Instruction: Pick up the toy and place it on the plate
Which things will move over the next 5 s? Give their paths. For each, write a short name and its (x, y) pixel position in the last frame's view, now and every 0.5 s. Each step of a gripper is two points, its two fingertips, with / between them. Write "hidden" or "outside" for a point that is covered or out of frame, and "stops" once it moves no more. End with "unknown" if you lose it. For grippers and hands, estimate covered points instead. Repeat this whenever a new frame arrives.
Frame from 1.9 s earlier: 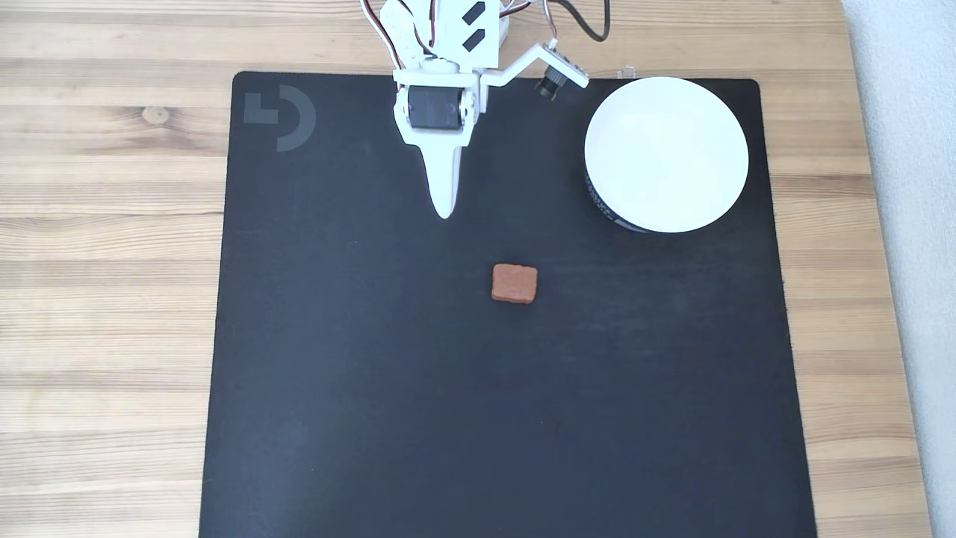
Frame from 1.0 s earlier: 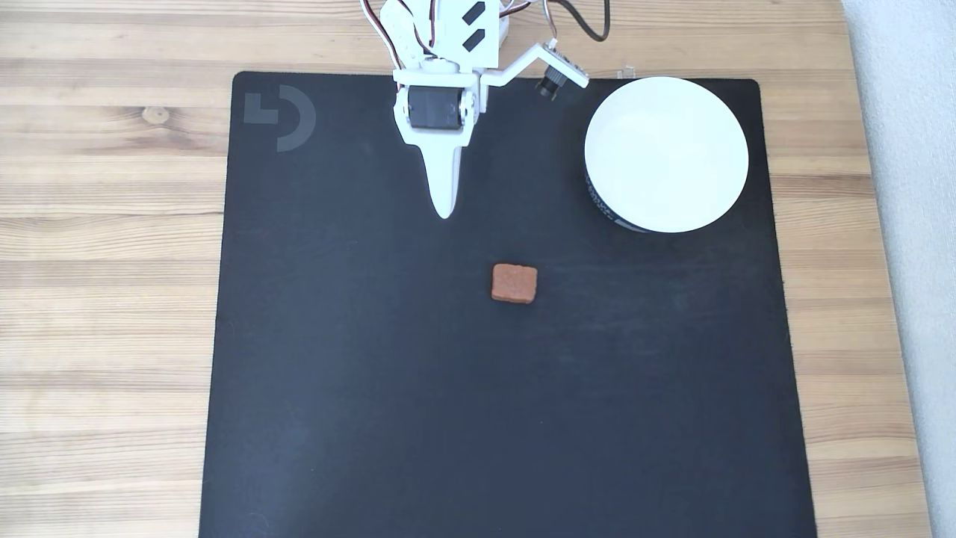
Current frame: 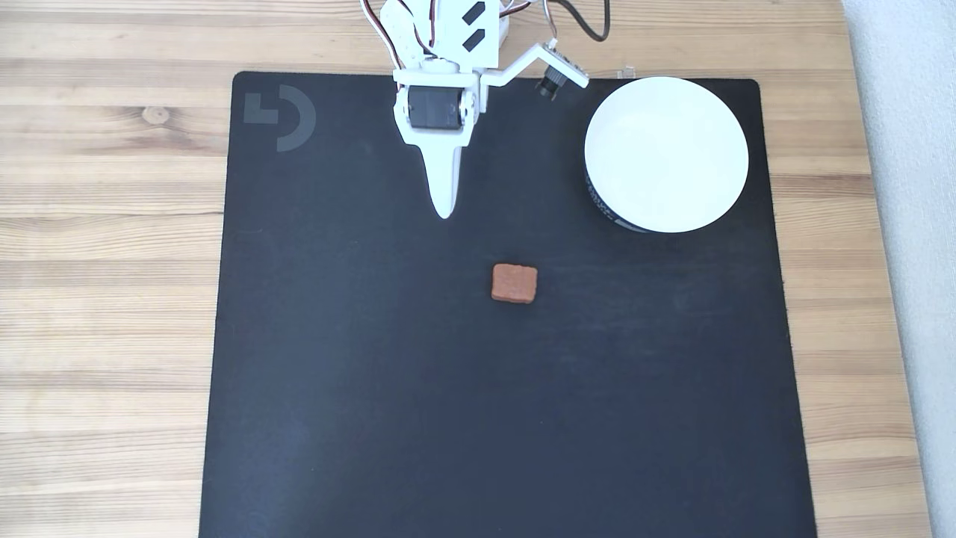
gripper: (447, 217)/(447, 217) (447, 217)/(447, 217) (447, 217)/(447, 217) (447, 216)/(447, 217) (446, 203)/(446, 203) (472, 225)/(472, 225) (532, 286)/(532, 286) (533, 281)/(533, 281) (528, 268)/(528, 268) (520, 272)/(520, 272) (521, 272)/(521, 272)

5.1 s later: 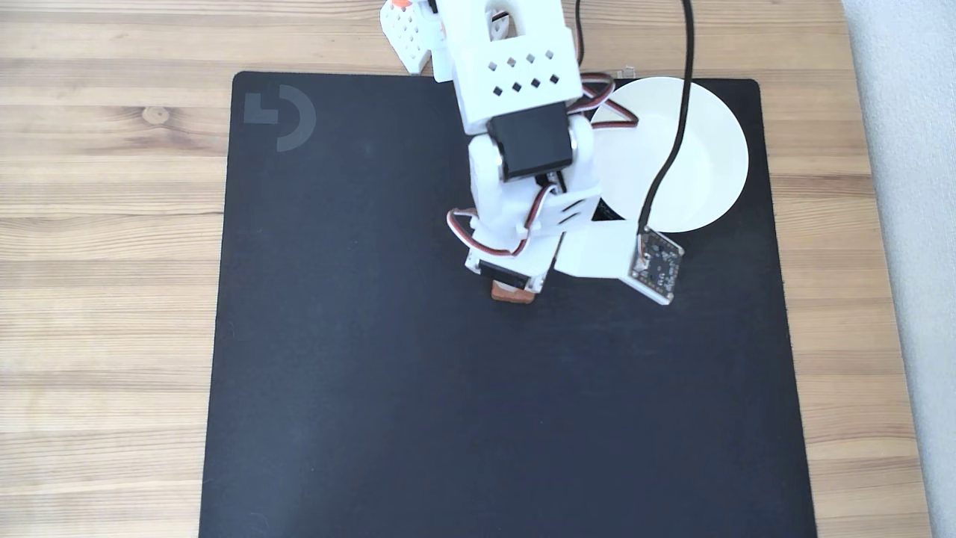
brown toy block: (514, 284) (514, 284) (514, 284) (514, 284) hidden hidden hidden hidden hidden hidden (698, 187)
gripper: (521, 272)/(521, 272) (510, 238)/(490, 278) (511, 245)/(488, 294) (512, 256)/(490, 303) (511, 262)/(490, 307) (512, 262)/(490, 306) (518, 264)/(500, 292) (522, 267)/(515, 278) (553, 275)/(547, 287) (675, 236)/(675, 249) (713, 150)/(717, 161)

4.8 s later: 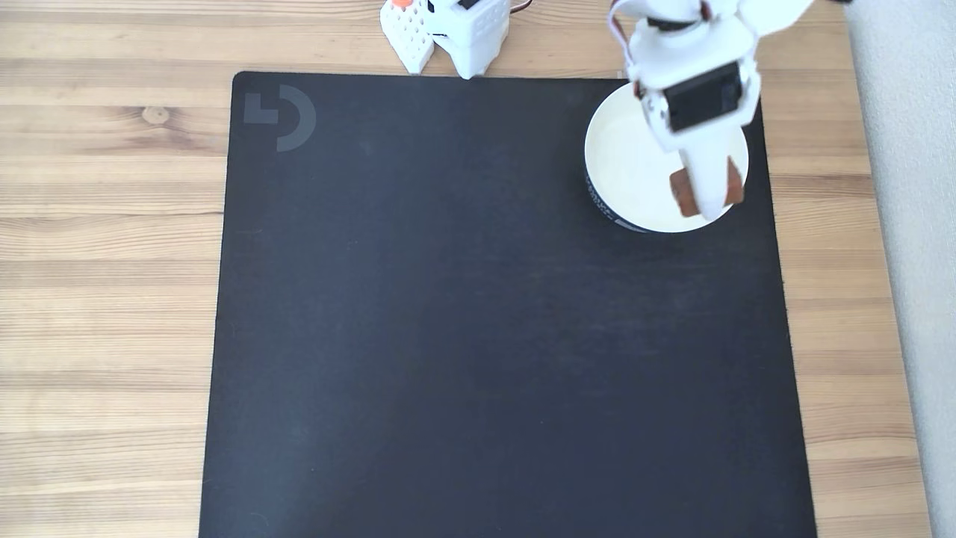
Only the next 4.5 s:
brown toy block: (707, 187) (686, 188) (665, 189) (654, 189) (683, 183) stops
gripper: (711, 179)/(715, 190) (667, 150)/(669, 160) (646, 149)/(645, 159) (653, 142)/(653, 166) (656, 171)/(655, 174) (527, 210)/(527, 210) (441, 232)/(441, 232) (443, 227)/(443, 227) (442, 218)/(442, 218) (442, 217)/(442, 217)

